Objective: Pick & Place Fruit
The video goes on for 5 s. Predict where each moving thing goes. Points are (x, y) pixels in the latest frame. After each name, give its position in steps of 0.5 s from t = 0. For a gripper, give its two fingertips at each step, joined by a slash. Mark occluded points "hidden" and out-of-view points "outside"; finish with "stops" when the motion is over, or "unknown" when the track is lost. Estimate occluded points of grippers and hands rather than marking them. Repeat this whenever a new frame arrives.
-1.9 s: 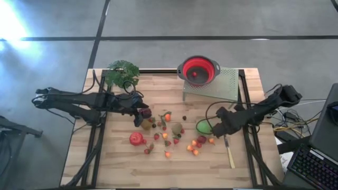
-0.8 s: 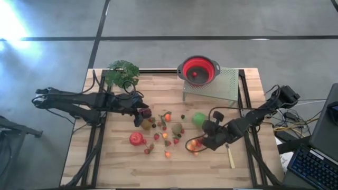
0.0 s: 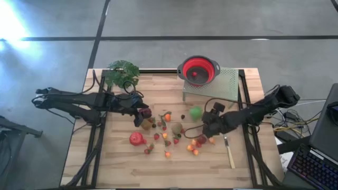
green apple: (196, 113) (196, 112) (214, 118) (231, 123) hidden hidden (229, 130) (231, 130) (231, 132) stops
robot's right gripper: (205, 118)/(207, 113) (199, 112)/(200, 110) (198, 104)/(198, 104) (196, 111)/(196, 111) (221, 118)/(221, 118) (231, 137)/(231, 137) (231, 146)/(231, 146) (230, 145)/(230, 145) (233, 148)/(237, 145) (236, 145)/(241, 140) (236, 142)/(240, 138)

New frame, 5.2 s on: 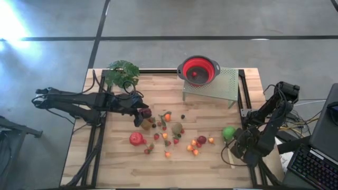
green apple: (229, 134) (229, 133) (229, 133) (228, 133) (228, 132) (227, 132) (226, 130) (223, 125) (217, 109) (217, 91) (213, 77)
robot's right gripper: (236, 142)/(239, 138) (235, 140)/(238, 135) (233, 139)/(235, 136) (234, 137)/(234, 137) (232, 140)/(234, 138) (230, 138)/(231, 137) (231, 137)/(231, 137) (229, 130)/(229, 130) (222, 112)/(222, 112) (225, 95)/(225, 95) (218, 80)/(218, 80)

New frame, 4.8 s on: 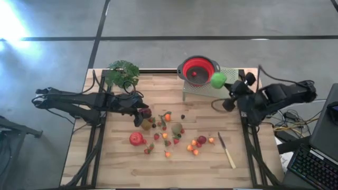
green apple: (218, 80) (206, 71) (202, 69) (199, 67) (201, 69) (203, 73) stops
robot's right gripper: (225, 84)/(225, 84) (213, 74)/(213, 74) (209, 68)/(209, 68) (205, 69)/(205, 68) (205, 69)/(206, 67) (208, 68)/(210, 64) (209, 82)/(210, 79) (210, 98)/(210, 98) (210, 112)/(210, 112) (210, 123)/(210, 123) (216, 133)/(216, 133)

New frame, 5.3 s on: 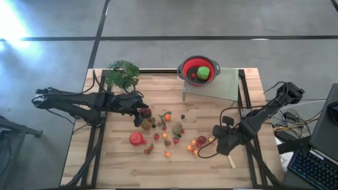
yellow-orange cherry: (211, 140) (211, 140) (211, 140) (211, 139) (211, 137) (210, 136) (204, 128) (195, 116) (191, 97) (192, 79) (194, 67)
robot's right gripper: (216, 137)/(217, 135) (212, 144)/(213, 137) (211, 145)/(212, 137) (210, 141)/(211, 135) (209, 138)/(210, 135) (209, 137)/(210, 134) (202, 130)/(202, 127) (193, 118)/(194, 114) (189, 99)/(190, 95) (192, 79)/(193, 75) (194, 67)/(196, 64)

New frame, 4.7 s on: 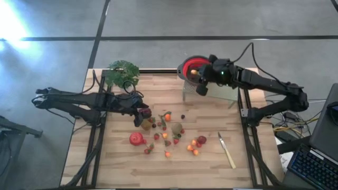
yellow-orange cherry: (194, 72) (195, 64) hidden hidden (195, 71) stops
robot's right gripper: (192, 74)/(194, 70) (195, 65)/(197, 61) (192, 63)/(194, 60) (192, 64)/(195, 60) (194, 71)/(196, 66) (188, 83)/(189, 81) (188, 104)/(188, 103) (191, 115)/(191, 115) (195, 118)/(195, 118) (197, 126)/(197, 126) (199, 131)/(199, 131)

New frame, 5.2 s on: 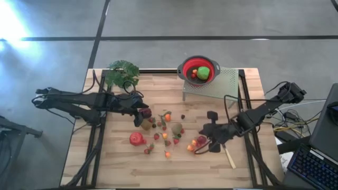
robot's right gripper: (200, 133)/(200, 133) (200, 133)/(200, 133) (199, 135)/(199, 135) (198, 135)/(198, 135) (197, 135)/(197, 135) (197, 134)/(197, 134) (197, 135)/(197, 134) (201, 136)/(201, 136) (195, 128)/(195, 125) (196, 143)/(195, 136) (194, 147)/(193, 140)

